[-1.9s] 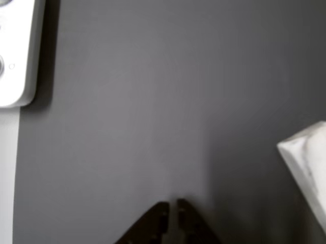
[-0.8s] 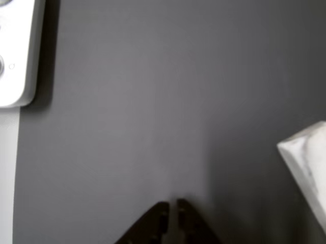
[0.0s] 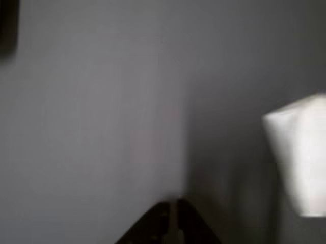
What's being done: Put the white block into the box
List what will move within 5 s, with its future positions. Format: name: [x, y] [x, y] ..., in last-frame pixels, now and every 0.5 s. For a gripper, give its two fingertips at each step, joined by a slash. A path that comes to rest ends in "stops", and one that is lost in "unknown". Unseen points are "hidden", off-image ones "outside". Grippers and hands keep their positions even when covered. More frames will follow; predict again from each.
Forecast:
white block: [306, 152] [208, 156] [164, 135] [160, 146] [157, 156] [154, 161] [150, 163] [145, 166] [118, 181] [99, 187] [103, 189]
black gripper: [166, 203]/[180, 200] [166, 203]/[180, 200] [166, 203]/[180, 200] [166, 204]/[181, 200] [166, 204]/[181, 200] [140, 204]/[181, 200] [96, 204]/[180, 200] [61, 204]/[180, 199] [41, 209]/[179, 199] [42, 209]/[179, 199] [55, 206]/[179, 199]

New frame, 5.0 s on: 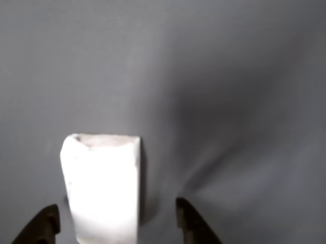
white block: [103, 189] [107, 193] [128, 192] [138, 191] [147, 190] [149, 190] [149, 190] [149, 190] [149, 190] [149, 190] [138, 187]
black gripper: [55, 206]/[179, 199] [57, 205]/[179, 197] [91, 200]/[179, 197] [102, 200]/[182, 199] [112, 199]/[184, 200] [115, 199]/[185, 200] [115, 199]/[185, 200] [115, 199]/[185, 200] [115, 199]/[185, 200] [115, 199]/[185, 200] [103, 199]/[180, 199]

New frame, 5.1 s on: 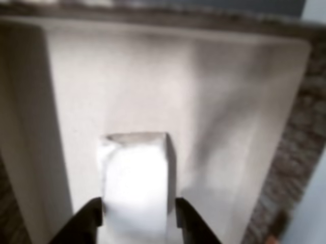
white block: [134, 186] [101, 168] [145, 138] hidden hidden hidden hidden hidden hidden hidden hidden
black gripper: [99, 199]/[179, 199] [61, 204]/[179, 199] [83, 200]/[179, 199] [114, 201]/[180, 199] [146, 203]/[180, 200] [166, 203]/[180, 200] stops

